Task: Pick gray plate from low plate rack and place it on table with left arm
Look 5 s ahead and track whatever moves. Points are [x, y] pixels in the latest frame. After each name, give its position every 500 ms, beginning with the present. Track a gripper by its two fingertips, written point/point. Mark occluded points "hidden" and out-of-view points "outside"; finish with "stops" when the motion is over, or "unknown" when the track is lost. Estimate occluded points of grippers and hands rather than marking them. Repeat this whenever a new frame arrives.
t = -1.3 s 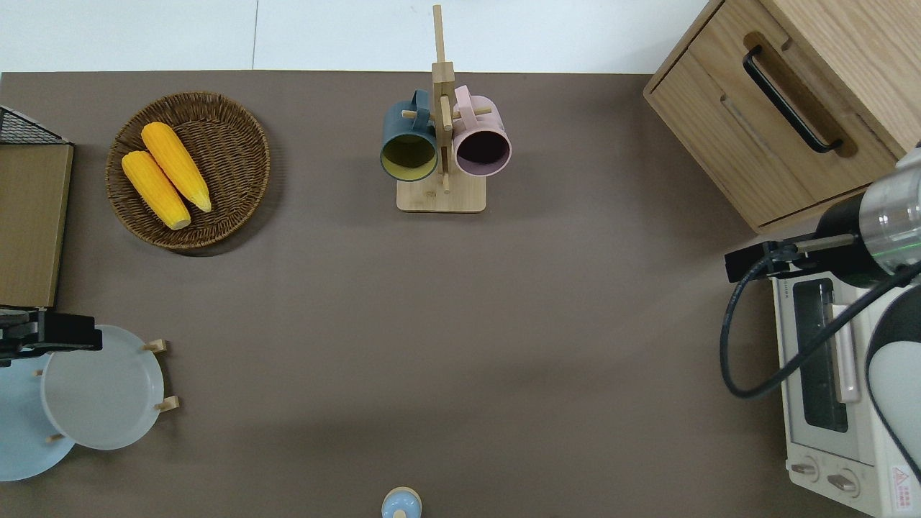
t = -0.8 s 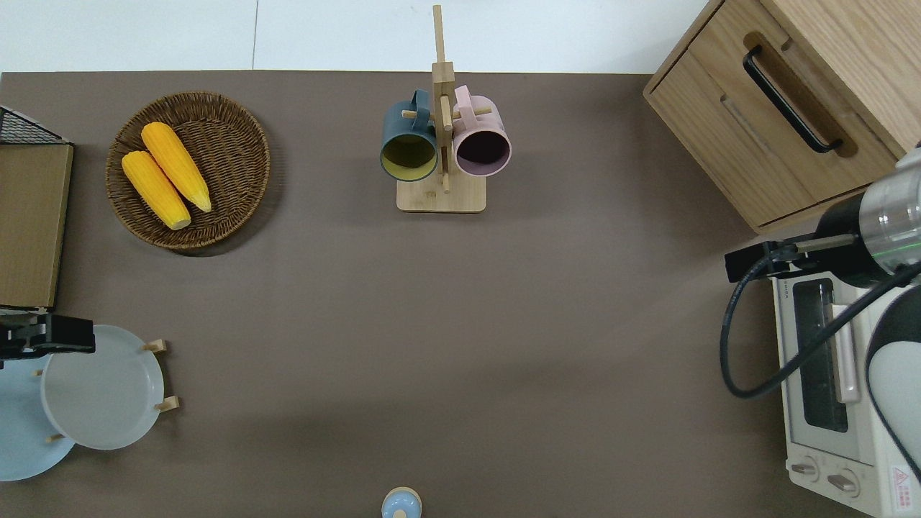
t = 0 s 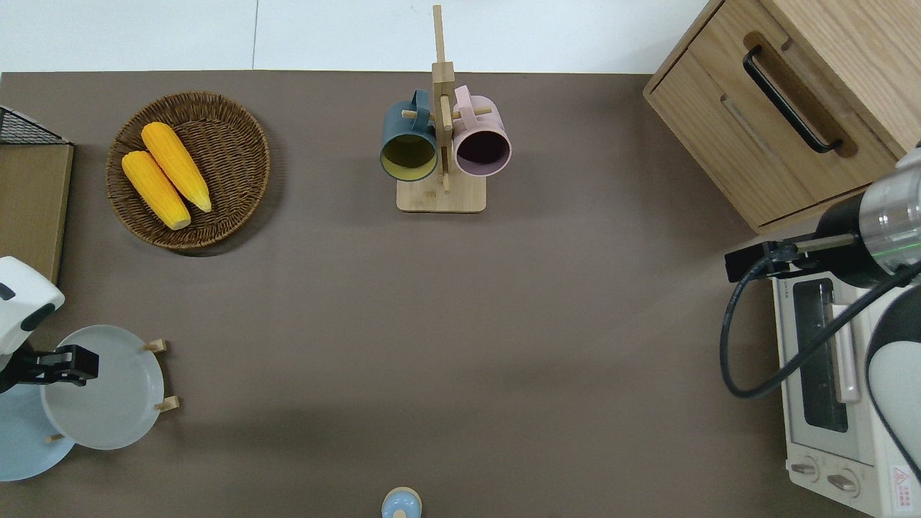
gray plate: [102, 387] [102, 387] [102, 387] [103, 387] [102, 384] [90, 380] [84, 377] [134, 364] [186, 342] [224, 352] [252, 374]
left gripper: [96, 366]/[83, 377] [90, 367]/[79, 380] [88, 368]/[75, 384] [83, 368]/[67, 387] [78, 367]/[61, 387] [64, 361]/[46, 383] [58, 358]/[39, 382] [90, 354]/[81, 369] [134, 343]/[130, 352] [176, 355]/[173, 362] [209, 376]/[205, 382]

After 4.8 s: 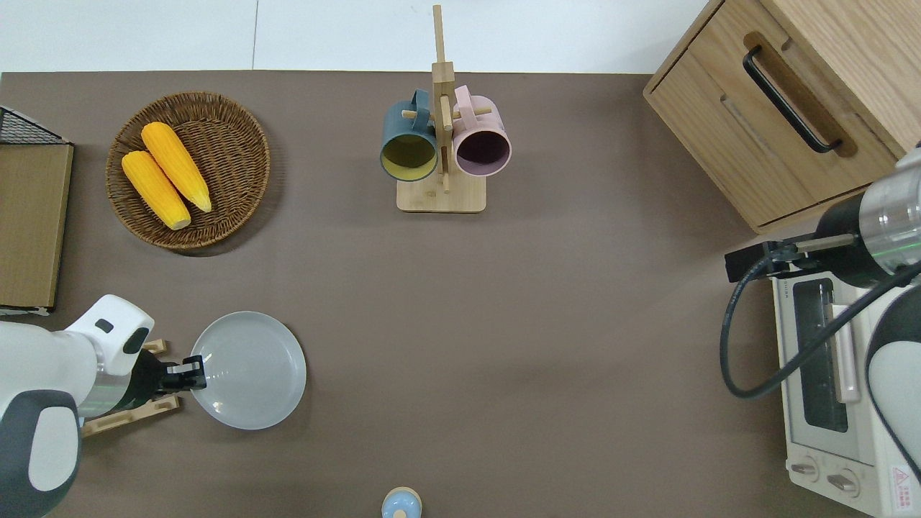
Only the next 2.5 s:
gray plate: [247, 370] [259, 380] [270, 387] [276, 387] stops
left gripper: [204, 373]/[200, 378] [215, 382]/[212, 387] [225, 388]/[222, 393] [221, 373]/[216, 379] [200, 340]/[193, 347] [133, 344]/[125, 344]

